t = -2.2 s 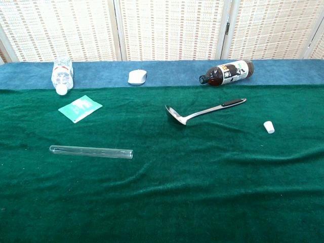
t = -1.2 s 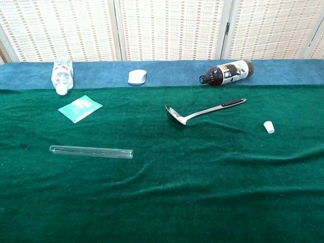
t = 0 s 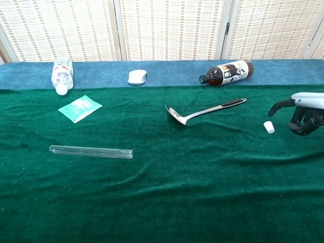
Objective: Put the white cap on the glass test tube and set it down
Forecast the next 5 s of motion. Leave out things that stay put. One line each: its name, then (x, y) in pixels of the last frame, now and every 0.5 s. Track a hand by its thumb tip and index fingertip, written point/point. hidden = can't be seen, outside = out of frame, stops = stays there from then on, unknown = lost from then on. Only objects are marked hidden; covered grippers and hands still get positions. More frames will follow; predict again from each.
white cap: (269, 127) (270, 128) (274, 132) (275, 133) (275, 133) (275, 133) (275, 133) (276, 133) (277, 131) (280, 118) (310, 97)
right hand: (290, 125)/(270, 115) (286, 132)/(267, 123) (294, 135)/(272, 126) (301, 132)/(281, 117) (300, 130)/(284, 112) (285, 134)/(275, 123) (282, 135)/(273, 126) (279, 135)/(273, 128) (279, 134)/(274, 125) (284, 120)/(279, 112) (313, 100)/(309, 91)

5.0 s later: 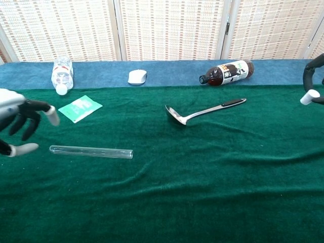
white cap: (310, 97) (320, 101) (321, 104) (320, 106) (320, 107) (308, 94) (259, 67) (218, 48) (206, 50) (200, 56) (195, 61)
glass test tube: (92, 152) (92, 152) (92, 152) (91, 151) (91, 150) (105, 134) (128, 117) (147, 104) (152, 100) stops
left hand: (36, 146)/(56, 124) (85, 155)/(98, 139) (94, 156)/(103, 144) (85, 155)/(92, 145) (85, 154)/(90, 145) (97, 141)/(102, 130) (117, 127)/(123, 116) (134, 118)/(140, 107) (139, 116)/(144, 104) stops
right hand: (313, 100)/(309, 91) (323, 103)/(320, 95) (323, 106)/(321, 98) (323, 108)/(319, 100) (323, 109)/(320, 101) (313, 97)/(308, 87) (266, 71)/(259, 58) (226, 52)/(219, 38) (214, 54)/(207, 40) (208, 60)/(201, 46) (203, 64)/(196, 51)

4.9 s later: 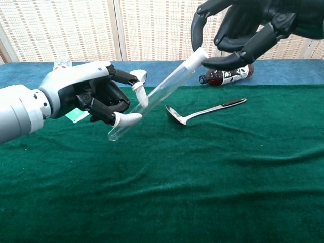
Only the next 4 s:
white cap: (196, 60) (191, 67) (184, 73) (178, 78) (178, 90) (150, 125) (146, 152) (139, 172) (139, 172)
glass test tube: (153, 101) (149, 104) (143, 108) (137, 111) (131, 111) (106, 126) (108, 146) (113, 150) (113, 150)
left hand: (140, 116)/(145, 106) (140, 117)/(144, 107) (138, 118)/(141, 108) (136, 118)/(139, 108) (130, 118)/(133, 109) (105, 132)/(109, 122) (105, 151)/(109, 142) (81, 137)/(97, 116) (0, 89)/(9, 61)
right hand: (204, 63)/(197, 50) (199, 70)/(192, 57) (191, 76)/(184, 64) (184, 81)/(178, 69) (185, 66)/(157, 32) (251, 32)/(226, 2) (295, 44)/(269, 10) (311, 51)/(286, 19) outside

